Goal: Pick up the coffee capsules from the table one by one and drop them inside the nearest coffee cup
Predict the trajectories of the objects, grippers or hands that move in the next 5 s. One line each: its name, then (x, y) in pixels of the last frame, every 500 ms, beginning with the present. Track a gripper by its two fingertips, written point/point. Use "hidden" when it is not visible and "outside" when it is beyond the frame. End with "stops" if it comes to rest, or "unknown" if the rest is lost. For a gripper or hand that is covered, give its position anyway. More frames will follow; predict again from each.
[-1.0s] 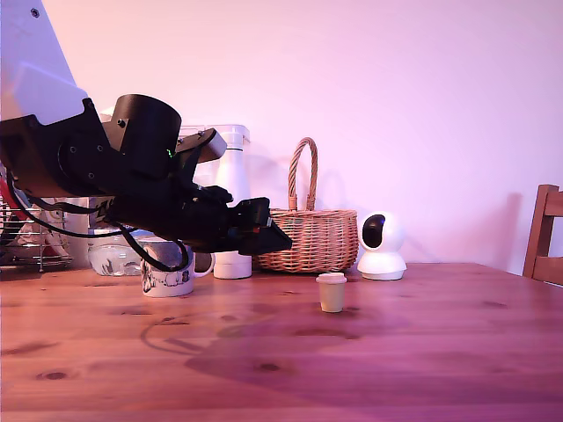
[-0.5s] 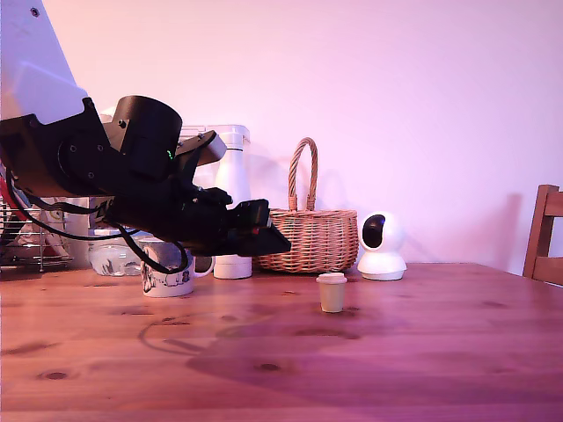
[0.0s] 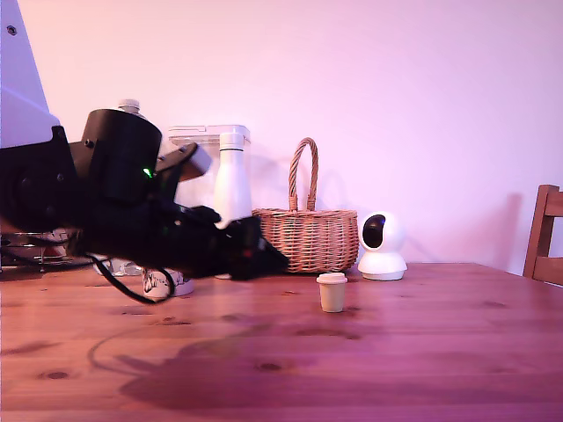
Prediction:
small beige cup-shaped coffee capsule: (332, 292) (332, 292) (332, 292) (332, 292) (332, 292) (334, 292) (334, 292) (339, 290) (332, 271) (322, 246) (265, 218)
gripper: (259, 264)/(288, 262) (287, 280)/(321, 279) (294, 284)/(332, 283) (306, 278)/(343, 275) (314, 284)/(352, 279) (319, 300)/(357, 295) (327, 303)/(365, 298) (335, 302)/(353, 300) (334, 303)/(352, 303) (329, 278)/(347, 278) (263, 241)/(280, 240)

